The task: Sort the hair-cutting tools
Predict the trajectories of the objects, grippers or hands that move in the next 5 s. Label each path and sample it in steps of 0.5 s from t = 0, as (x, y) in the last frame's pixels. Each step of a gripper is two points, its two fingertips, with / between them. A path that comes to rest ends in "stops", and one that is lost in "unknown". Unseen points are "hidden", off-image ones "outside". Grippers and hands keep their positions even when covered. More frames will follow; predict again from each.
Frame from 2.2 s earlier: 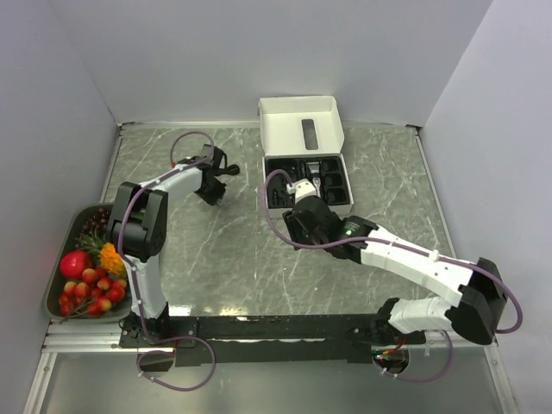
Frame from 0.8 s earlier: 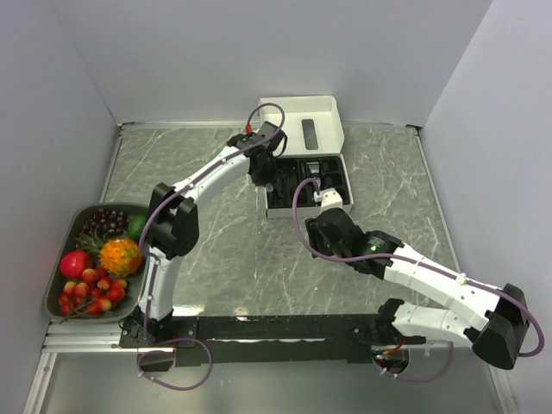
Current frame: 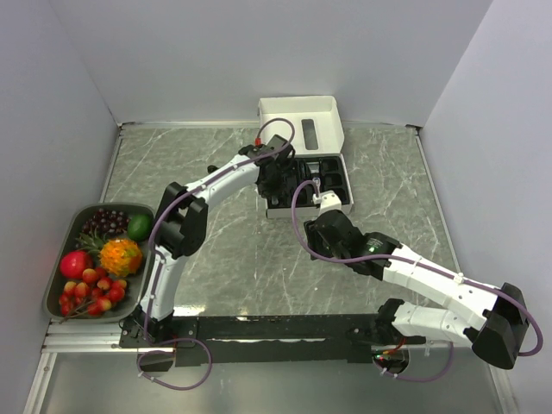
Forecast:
robot's left gripper: (272, 198)/(277, 197) (274, 199)/(279, 199) (272, 199)/(282, 197) (264, 199)/(276, 197) (257, 189)/(271, 186) (214, 202)/(242, 191) (201, 214)/(228, 202) (200, 215)/(227, 204) (200, 215)/(228, 204) (200, 213)/(229, 202) (205, 189)/(232, 172)
robot's right gripper: (310, 244)/(325, 239) (308, 246)/(326, 240) (307, 246)/(325, 240) (306, 248)/(324, 242) (301, 237)/(319, 231) (287, 196)/(287, 196) (269, 190)/(269, 190) (268, 187)/(268, 187) (269, 189)/(269, 189) (276, 185)/(277, 184) (291, 190)/(305, 187)

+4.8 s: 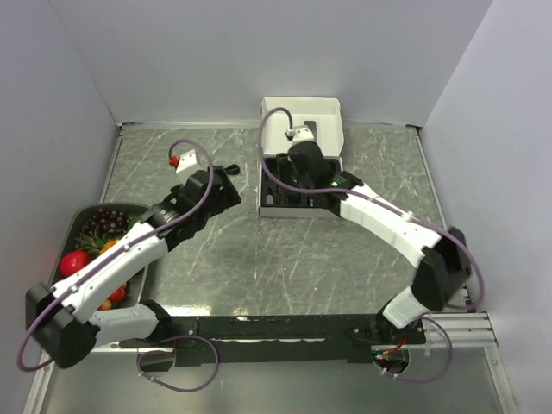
bundled black cable: (223, 170) (223, 170) (223, 170) (223, 170) (223, 170) (223, 170) (223, 170) (222, 174) (257, 164) (279, 165) (284, 175)
robot's left gripper: (206, 203)/(234, 190) (210, 183)/(228, 160) (226, 167)/(238, 144) (223, 173)/(233, 152) (218, 181)/(227, 162) (217, 178)/(224, 162) (221, 170)/(221, 170) (218, 176)/(219, 175) (250, 153)/(250, 152) (282, 156)/(283, 156) (282, 166)/(283, 165)
robot's right gripper: (280, 179)/(293, 177) (302, 205)/(318, 201) (307, 222)/(323, 217) (302, 223)/(317, 217) (298, 224)/(313, 219) (298, 226)/(313, 220) (299, 225)/(314, 220) (300, 228)/(315, 223) (305, 229)/(320, 224) (313, 232)/(328, 229) (314, 233)/(330, 230)

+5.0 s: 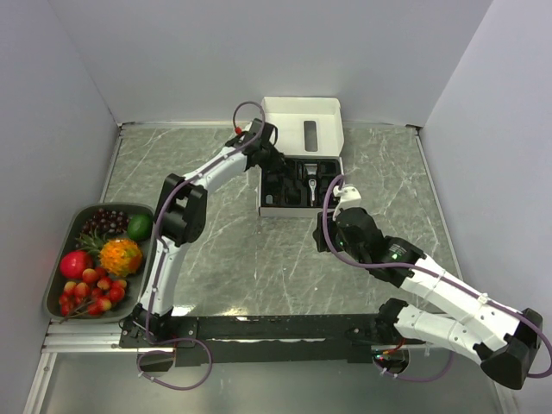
white hair clipper box: (302, 158) (302, 158) (302, 158) (302, 158) (302, 158) (302, 158) (302, 158) (298, 158) (292, 166) (284, 180) (285, 193)
small oil bottle: (269, 198) (269, 198) (269, 198) (269, 198) (269, 198) (269, 198) (269, 198) (268, 200) (260, 211) (248, 226) (246, 240)
bundled black cable: (284, 175) (289, 183) (291, 185) (292, 185) (292, 185) (292, 185) (292, 185) (289, 187) (282, 197) (273, 214) (272, 228)
robot's left gripper: (283, 165)/(283, 165) (277, 175)/(280, 172) (276, 172)/(285, 161) (263, 141)/(278, 127) (225, 161)/(238, 146) (233, 157)/(237, 151) (246, 145)/(246, 144) (261, 143)/(261, 142) (266, 160)/(266, 159) (262, 174)/(262, 173) (257, 193)/(258, 192)
robot's right gripper: (314, 233)/(330, 230) (310, 236)/(326, 232) (310, 237)/(327, 233) (327, 193)/(349, 195) (371, 165)/(387, 176) (376, 166)/(376, 166) (361, 152)/(361, 152) (336, 144)/(336, 144) (323, 160)/(323, 160) (318, 182)/(318, 182) (318, 196)/(318, 196)

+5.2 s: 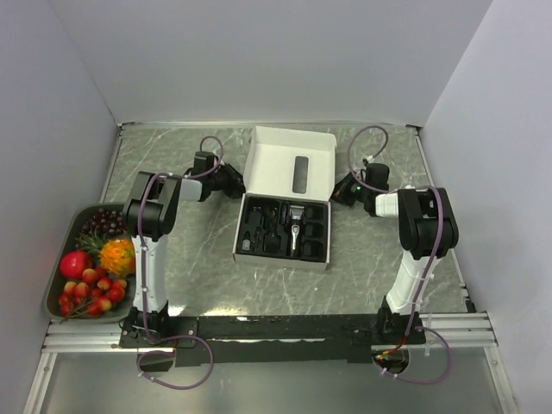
white hair clipper box: (285, 197) (285, 198) (284, 193) (284, 195) (283, 218) (284, 220) (284, 220) (284, 222) (284, 224) (284, 228) (281, 236)
robot's left gripper: (255, 187)/(256, 186) (243, 174)/(243, 172) (251, 160)/(251, 159) (253, 167)/(253, 165) (258, 173)/(258, 172) (240, 179)/(241, 177) (235, 187)/(236, 186) (236, 196)/(237, 194) (236, 197)/(237, 196) (236, 210)/(237, 209) (231, 220)/(232, 220)
robot's right gripper: (325, 192)/(325, 192) (329, 173)/(329, 173) (323, 168)/(323, 168) (318, 168)/(318, 168) (309, 177)/(309, 177) (329, 179)/(329, 179) (334, 194)/(334, 194) (331, 204)/(331, 204) (331, 208)/(331, 208) (331, 214)/(331, 214) (336, 224)/(336, 224)

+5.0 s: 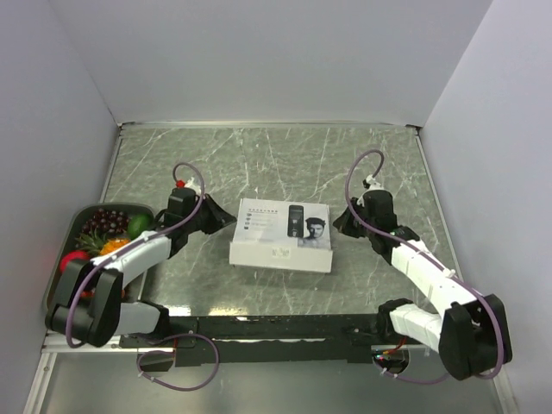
white hair clipper box: (281, 235) (281, 239) (281, 240) (280, 242) (280, 242) (280, 242) (279, 236) (276, 226) (275, 213) (272, 207) (272, 206)
robot's left gripper: (233, 219)/(235, 218) (226, 213)/(228, 212) (244, 242)/(246, 241) (240, 240)/(242, 239) (225, 242)/(228, 241) (230, 249)/(232, 248) (232, 230)/(234, 230) (229, 222)/(230, 221) (230, 214)/(231, 213) (226, 203)/(228, 202) (217, 211)/(225, 207)
robot's right gripper: (335, 223)/(335, 223) (332, 229)/(332, 229) (322, 250)/(322, 250) (327, 251)/(327, 251) (339, 260)/(339, 260) (335, 261)/(335, 261) (328, 240)/(328, 240) (321, 236)/(321, 236) (318, 216)/(318, 216) (317, 204)/(318, 204) (321, 205)/(329, 206)

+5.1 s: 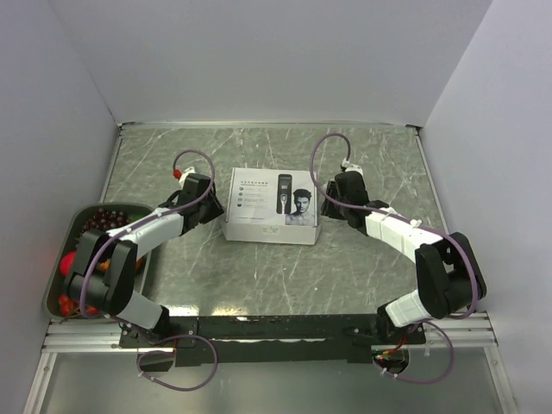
robot's left gripper: (215, 213)/(223, 208) (212, 220)/(219, 216) (215, 224)/(222, 220) (215, 230)/(221, 226) (215, 230)/(221, 226) (214, 219)/(221, 215) (213, 224)/(220, 220) (214, 226)/(221, 223) (214, 224)/(220, 220) (216, 221)/(222, 217) (218, 228)/(224, 224)
robot's right gripper: (323, 208)/(331, 209) (323, 217)/(331, 218) (319, 219)/(327, 220) (318, 224)/(326, 225) (317, 226)/(325, 227) (317, 229)/(325, 230) (317, 230)/(325, 231) (319, 229)/(327, 230) (320, 223)/(328, 223) (318, 221)/(327, 222) (318, 227)/(326, 228)

